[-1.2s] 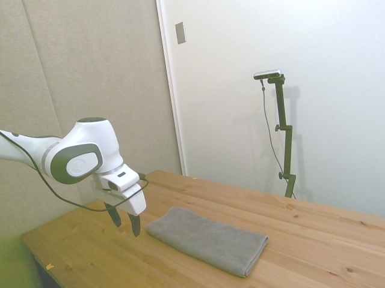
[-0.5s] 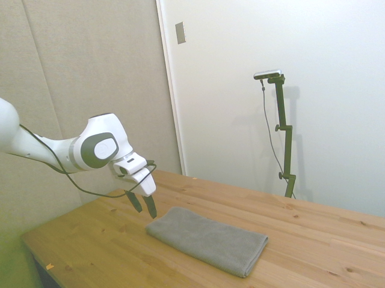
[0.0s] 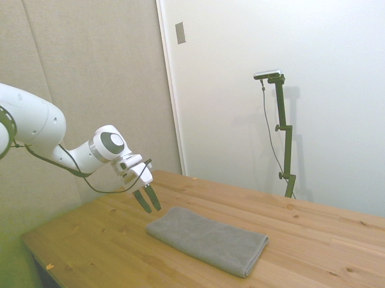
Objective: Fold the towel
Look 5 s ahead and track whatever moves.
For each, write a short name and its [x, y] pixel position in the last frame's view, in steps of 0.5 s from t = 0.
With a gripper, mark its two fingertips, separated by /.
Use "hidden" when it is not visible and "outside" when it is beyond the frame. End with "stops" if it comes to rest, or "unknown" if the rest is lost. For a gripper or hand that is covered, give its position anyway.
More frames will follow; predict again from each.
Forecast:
gripper: [158, 208]/[150, 211] [161, 207]/[153, 213] [163, 210]/[156, 217] [173, 212]/[166, 220] [171, 216]/[165, 222] [169, 216]/[166, 219] [170, 211]/[169, 211] [178, 202]/[178, 202] [186, 203]/[186, 203] [187, 200]/[187, 200] [201, 204]/[201, 204]

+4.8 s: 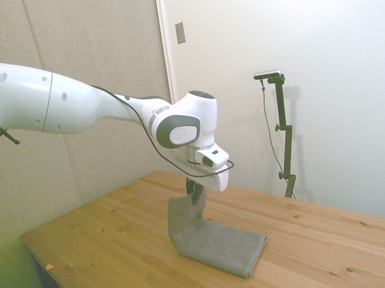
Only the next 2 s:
gray towel: [212, 235] [217, 235] [222, 237] [223, 243] [224, 246]
gripper: [195, 203]/[195, 203] [211, 204]/[211, 204] [227, 212]/[227, 212] [234, 213]/[229, 210] [230, 208]/[215, 200]

